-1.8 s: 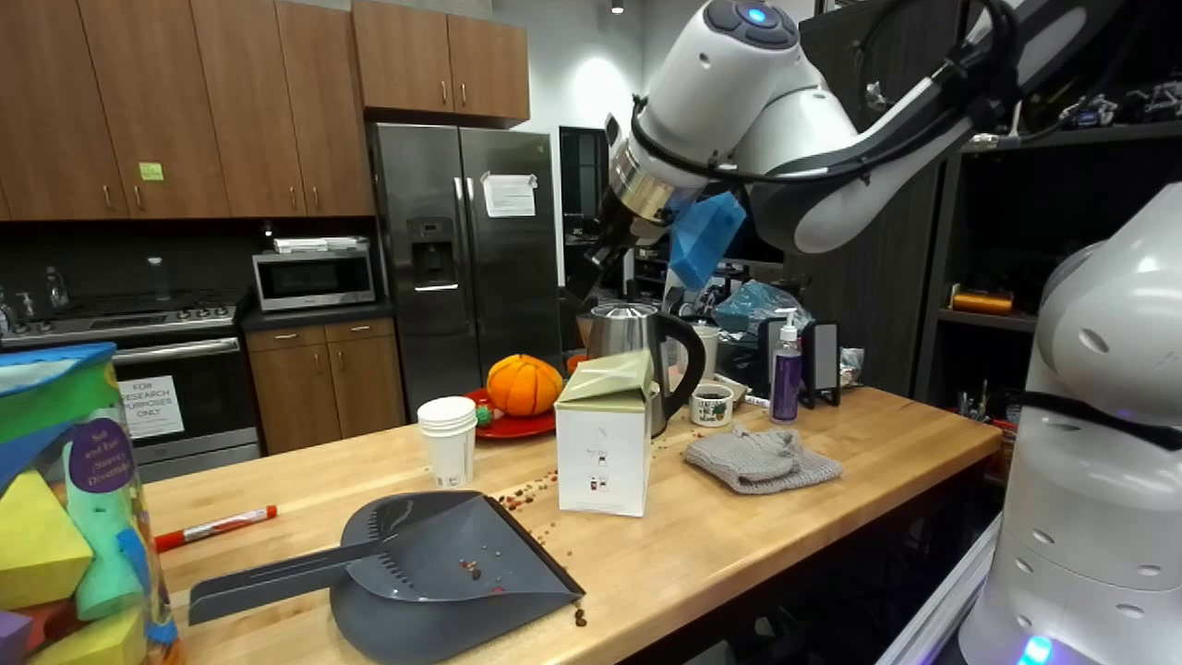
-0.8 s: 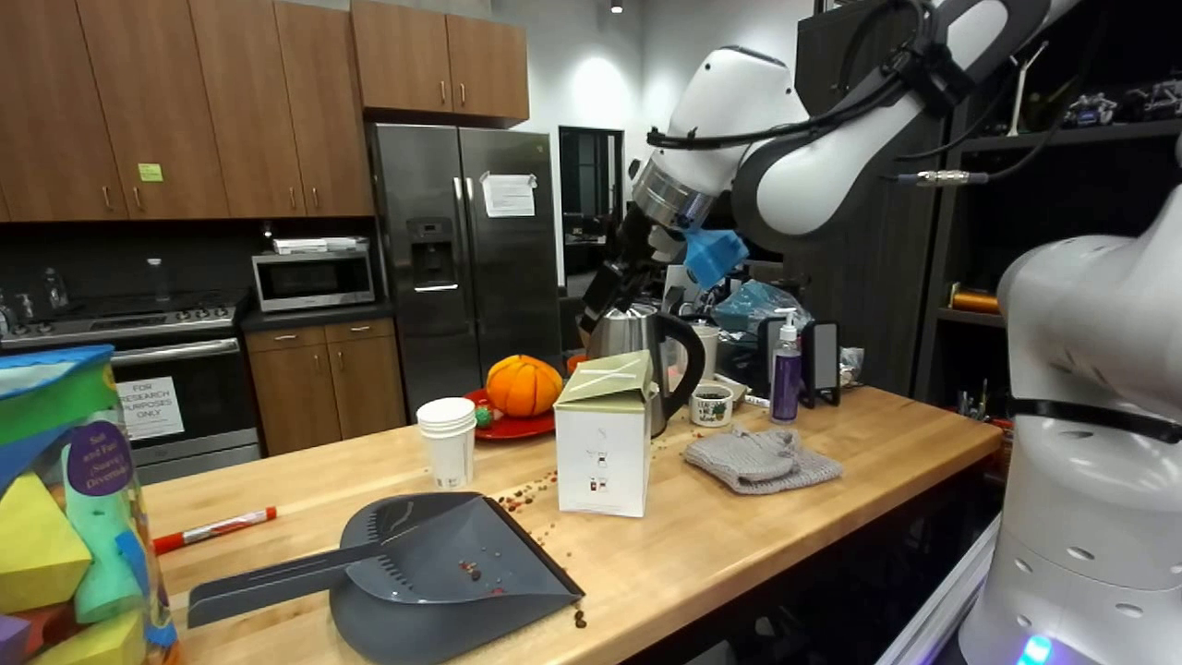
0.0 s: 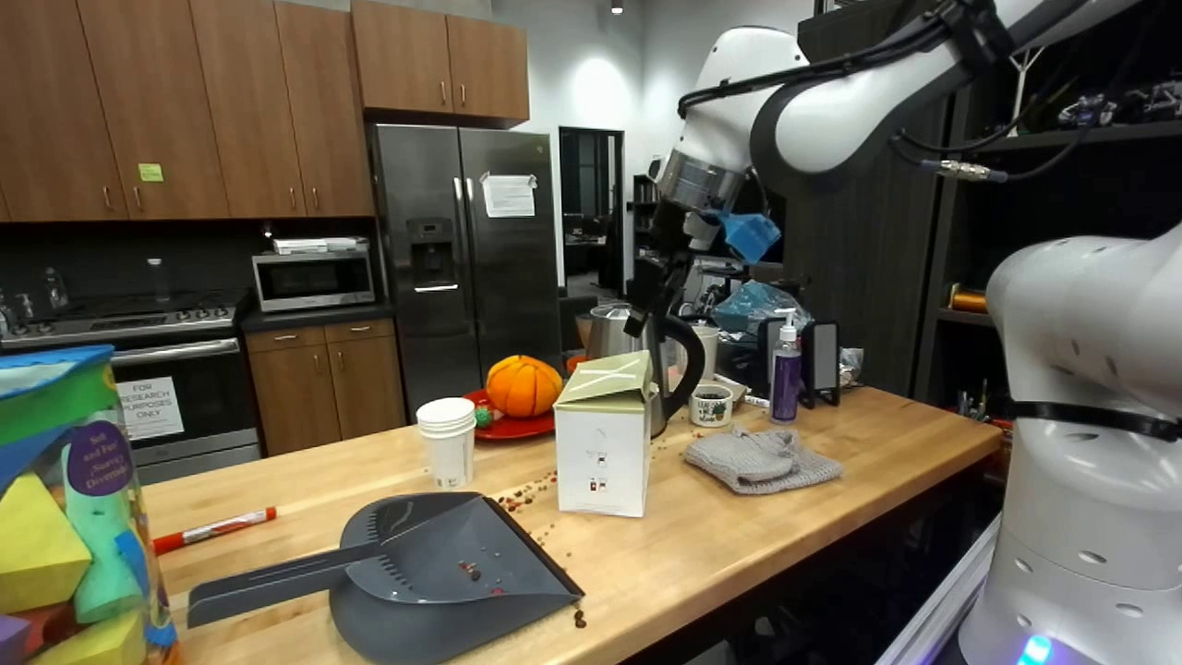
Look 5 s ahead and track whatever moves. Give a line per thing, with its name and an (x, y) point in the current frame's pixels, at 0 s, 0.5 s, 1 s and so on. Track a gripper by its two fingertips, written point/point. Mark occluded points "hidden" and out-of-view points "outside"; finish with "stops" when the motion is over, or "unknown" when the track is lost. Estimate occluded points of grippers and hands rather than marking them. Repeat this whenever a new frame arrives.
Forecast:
gripper: (655, 317)/(632, 335) (675, 332)/(658, 340) (684, 346)/(670, 357) (678, 373)/(666, 392) (673, 382)/(661, 404) (664, 377)/(651, 401) (657, 373)/(644, 397) (650, 368)/(636, 392) (637, 356)/(622, 381) (622, 338)/(607, 363) (609, 326)/(593, 351)

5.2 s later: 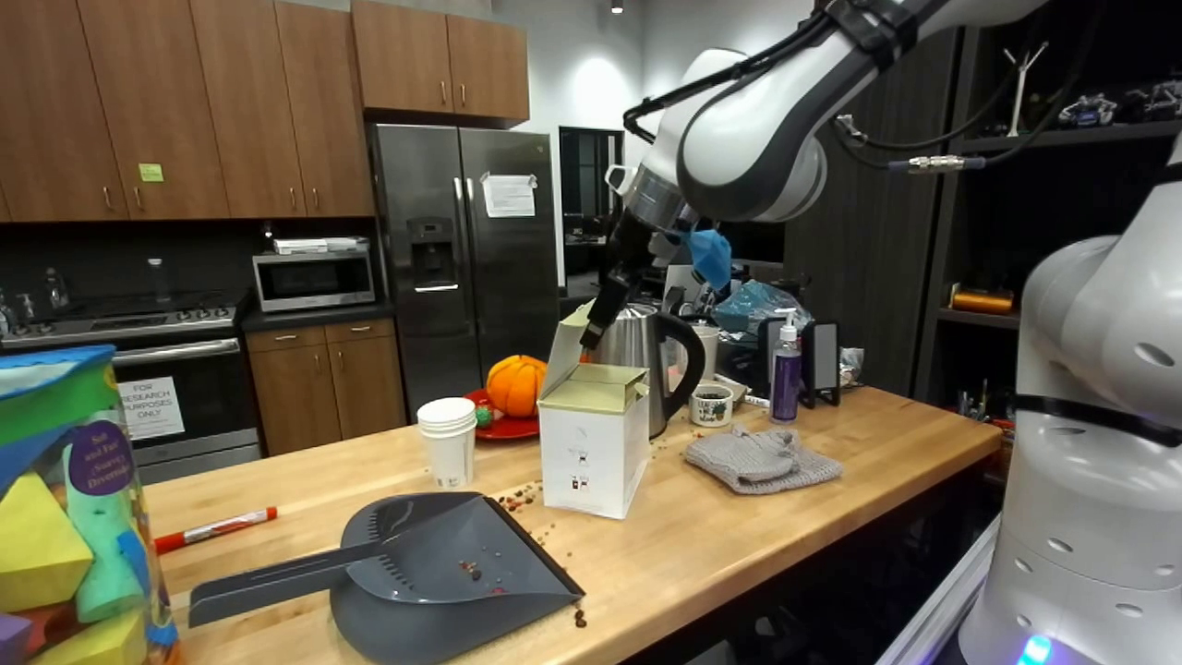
gripper: (604, 322)/(587, 346) (598, 308)/(576, 330) (591, 311)/(567, 330) (580, 309)/(553, 325) (573, 306)/(545, 322) (565, 311)/(537, 327) (559, 320)/(530, 337) (552, 327)/(523, 344) (546, 339)/(515, 354) (546, 354)/(515, 369) (545, 368)/(515, 384)

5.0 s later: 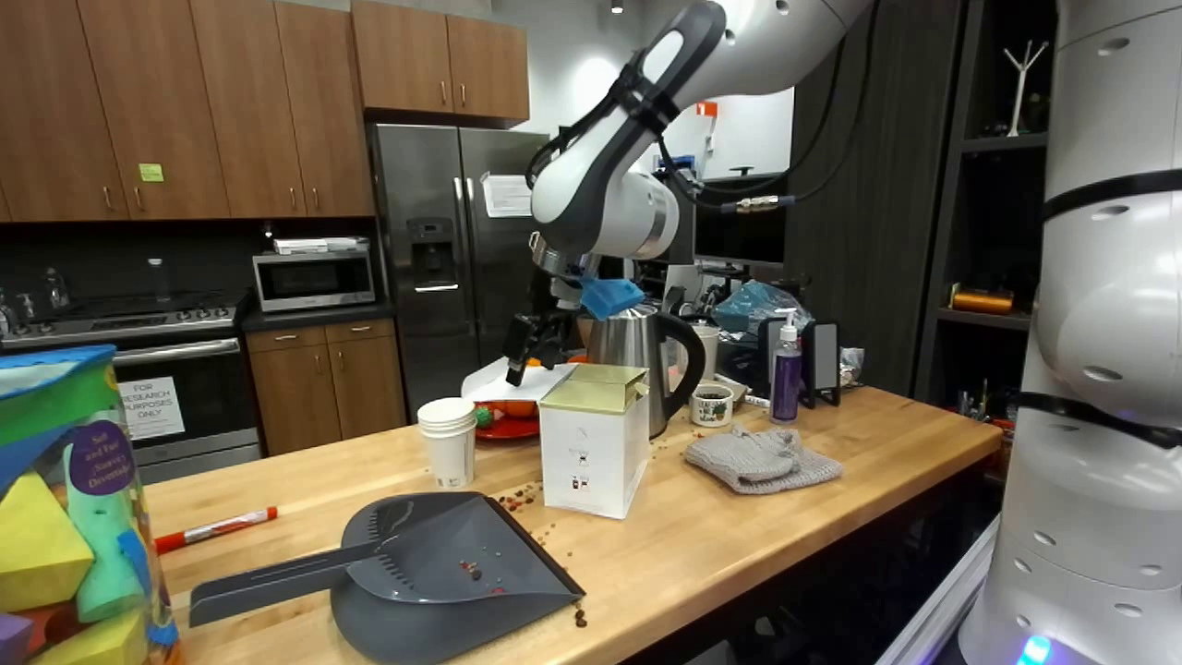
gripper: (545, 368)/(515, 384) (545, 375)/(515, 391) (547, 380)/(517, 397) (547, 381)/(519, 400) (541, 373)/(512, 393) (534, 349)/(506, 372) (536, 328)/(508, 352) (547, 317)/(520, 342) (580, 309)/(556, 336) (625, 301)/(605, 330) (661, 310)/(641, 337)

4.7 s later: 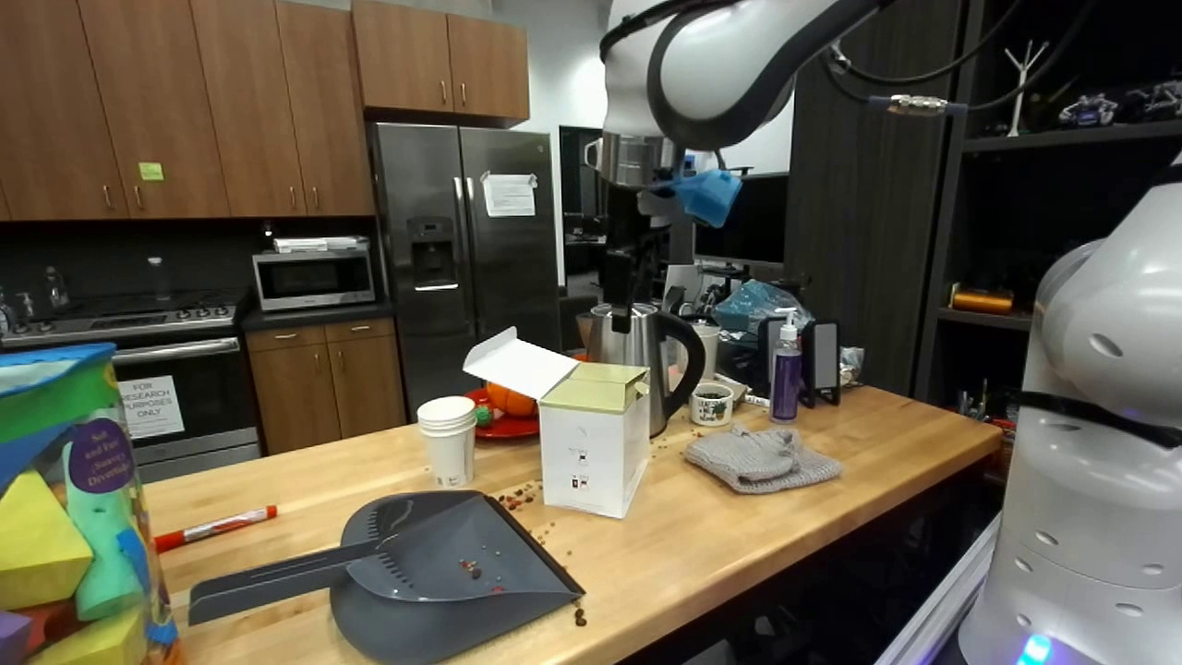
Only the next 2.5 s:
gripper: (642, 304)/(622, 333) (679, 316)/(657, 340) (710, 328)/(684, 345) (728, 333)/(699, 347) (733, 341)/(706, 353) (734, 341)/(706, 354)

